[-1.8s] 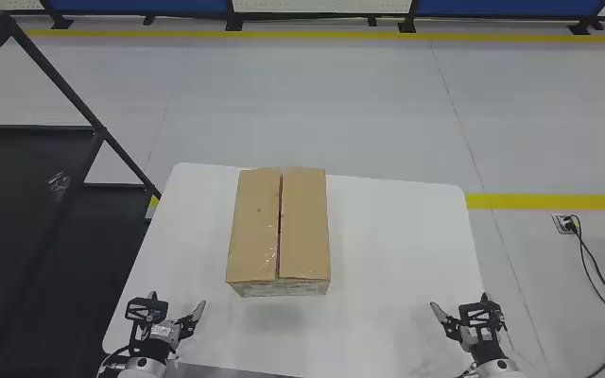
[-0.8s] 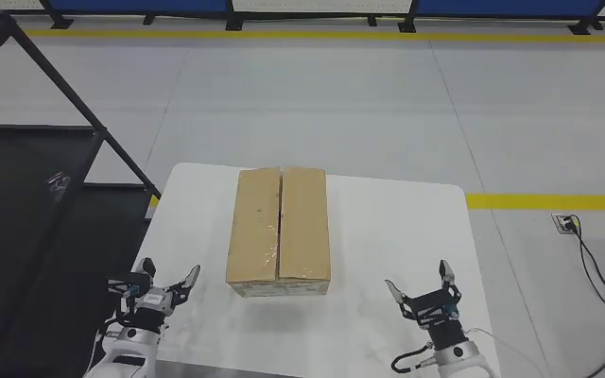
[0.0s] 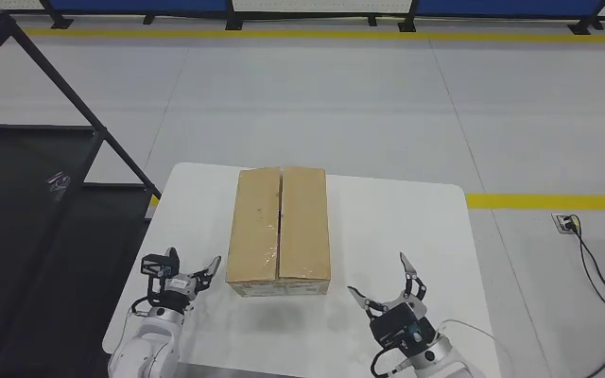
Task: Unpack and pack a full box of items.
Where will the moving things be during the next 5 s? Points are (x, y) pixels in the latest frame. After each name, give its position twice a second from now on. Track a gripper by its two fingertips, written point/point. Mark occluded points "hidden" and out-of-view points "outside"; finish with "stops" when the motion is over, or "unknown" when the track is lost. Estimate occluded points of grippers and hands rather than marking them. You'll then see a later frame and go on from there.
brown cardboard box: (280, 232) (284, 232) (289, 232) (298, 231) (308, 227) (317, 223) (320, 221) (320, 220) (320, 220) (322, 219) (325, 217)
robot's left gripper: (167, 250)/(221, 258) (186, 248)/(236, 258) (203, 244)/(252, 261) (226, 242)/(273, 265) (249, 242)/(294, 269) (271, 240)/(314, 268) (257, 241)/(300, 269) (161, 241)/(212, 250) (154, 242)/(206, 249) (145, 235)/(195, 232) (154, 232)/(203, 229)
robot's right gripper: (345, 291)/(404, 252) (340, 292)/(396, 251) (339, 292)/(393, 250) (339, 294)/(393, 252) (344, 295)/(401, 255) (360, 298)/(421, 263) (364, 300)/(424, 269) (336, 288)/(393, 267) (325, 288)/(381, 269) (325, 279)/(379, 263) (342, 271)/(396, 259)

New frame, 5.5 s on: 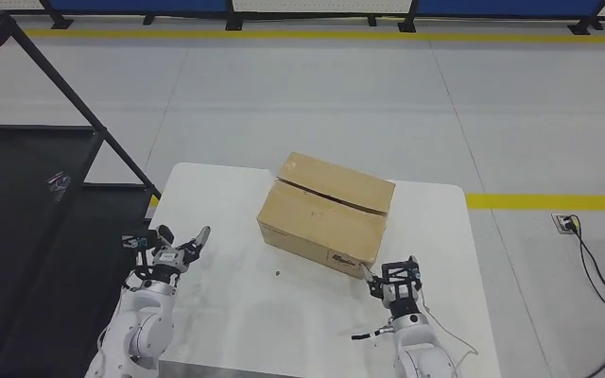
brown cardboard box: (327, 215) (327, 215) (327, 215) (327, 215) (327, 215) (323, 214) (314, 214) (307, 214) (309, 214) stops
robot's left gripper: (160, 229)/(209, 228) (167, 228)/(215, 232) (175, 214)/(222, 216) (186, 203)/(232, 205) (193, 200)/(238, 202) (186, 209)/(231, 208) (183, 207)/(229, 206) (197, 204)/(242, 210) (203, 206)/(247, 215) (207, 209)/(249, 220) (212, 210)/(254, 226)
robot's right gripper: (357, 266)/(412, 259) (367, 266)/(425, 263) (369, 250)/(417, 249) (379, 237)/(414, 244) (387, 197)/(404, 220) (379, 181)/(389, 205) (363, 186)/(374, 205) (376, 205)/(383, 213) (383, 203)/(381, 215) (383, 200)/(372, 213) (388, 210)/(367, 216)

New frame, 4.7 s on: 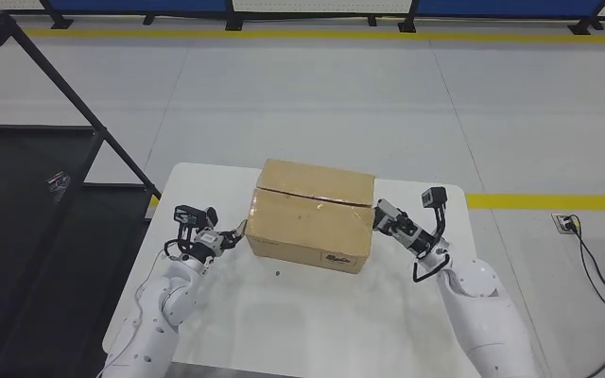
brown cardboard box: (311, 215) (312, 216) (311, 218) (310, 228) (310, 232) (310, 232) (310, 232) (310, 230) (311, 228) (312, 221) (312, 217)
robot's left gripper: (208, 210)/(251, 223) (213, 210)/(255, 227) (206, 205)/(249, 221) (219, 223)/(253, 256) (224, 238)/(257, 273) (223, 237)/(258, 272) (222, 238)/(258, 272) (226, 241)/(261, 275) (228, 239)/(264, 274) stops
robot's right gripper: (381, 201)/(369, 213) (393, 225)/(368, 222) (381, 266)/(364, 246) (355, 299)/(356, 271) (354, 241)/(348, 241) (358, 209)/(353, 229) (365, 178)/(360, 210) (367, 147)/(361, 179) (365, 142)/(359, 171) (367, 124)/(359, 156) (368, 115)/(367, 149)

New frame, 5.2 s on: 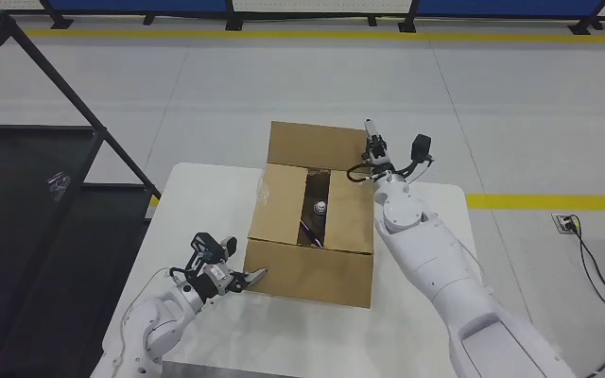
clear packing tape strip: (262, 194) (262, 194) (262, 194) (259, 194) (253, 196) stops
robot's left gripper: (230, 237)/(266, 271) (230, 238)/(266, 272) (218, 234)/(255, 265) (199, 230)/(239, 254) (176, 225)/(220, 234) (183, 224)/(228, 232) (183, 224)/(229, 231) (175, 229)/(225, 237) (175, 206)/(226, 218) (190, 184)/(237, 204) (198, 178)/(243, 200)
robot's right gripper: (368, 119)/(370, 153) (365, 129)/(368, 165) (394, 121)/(384, 154) (396, 131)/(388, 165) (378, 134)/(373, 168) (379, 134)/(373, 167) (381, 124)/(364, 154) (355, 131)/(344, 160) (325, 159)/(318, 179) (341, 178)/(330, 189) (364, 182)/(347, 194)

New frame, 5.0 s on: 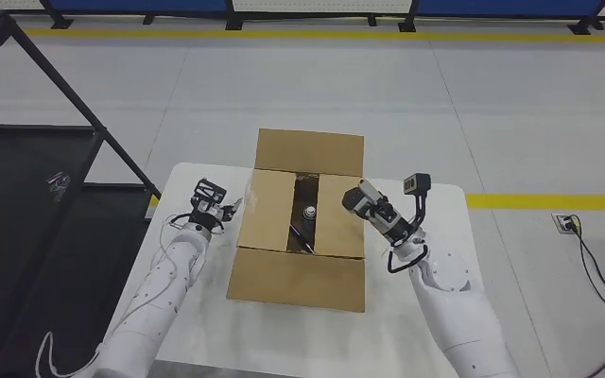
clear packing tape strip: (250, 198) (250, 196) (245, 189) (236, 188) (231, 191) (227, 192) (227, 192) (228, 192) (230, 193) (230, 197) (229, 201)
robot's left gripper: (198, 178)/(243, 200) (209, 173)/(253, 196) (194, 168)/(242, 184) (177, 177)/(228, 188) (166, 188)/(219, 195) (159, 202)/(212, 207) (187, 194)/(235, 210) (194, 180)/(242, 195) (171, 178)/(223, 185) (156, 193)/(210, 196) (154, 203)/(207, 205)
robot's right gripper: (364, 182)/(347, 194) (374, 190)/(356, 200) (372, 187)/(355, 199) (369, 182)/(352, 196) (365, 178)/(348, 193) (360, 176)/(344, 191) (358, 173)/(342, 188) (370, 179)/(353, 192) (367, 177)/(350, 191) (358, 172)/(343, 188) (350, 168)/(336, 185)

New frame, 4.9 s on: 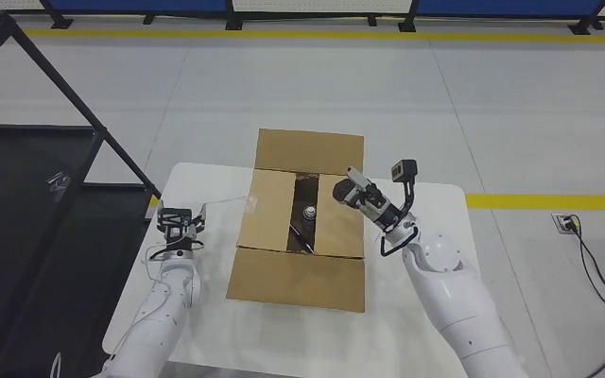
clear packing tape strip: (229, 200) (230, 202) (221, 203) (213, 205) (210, 210) (208, 213) (206, 216) (206, 216) (209, 215) stops
robot's left gripper: (153, 202)/(206, 205) (156, 204)/(208, 210) (138, 206)/(191, 209) (118, 213)/(173, 214) (113, 224)/(168, 223) (106, 233)/(161, 229) (101, 240)/(157, 233) (100, 227)/(158, 215) (141, 198)/(203, 206) (151, 192)/(207, 198) (178, 205)/(207, 229)
robot's right gripper: (351, 170)/(337, 186) (346, 165)/(333, 182) (349, 164)/(335, 182) (347, 163)/(334, 181) (344, 163)/(331, 181) (339, 162)/(327, 181) (337, 161)/(325, 180) (332, 157)/(320, 177) (313, 161)/(312, 184) (290, 179)/(302, 200) (278, 186)/(302, 207)

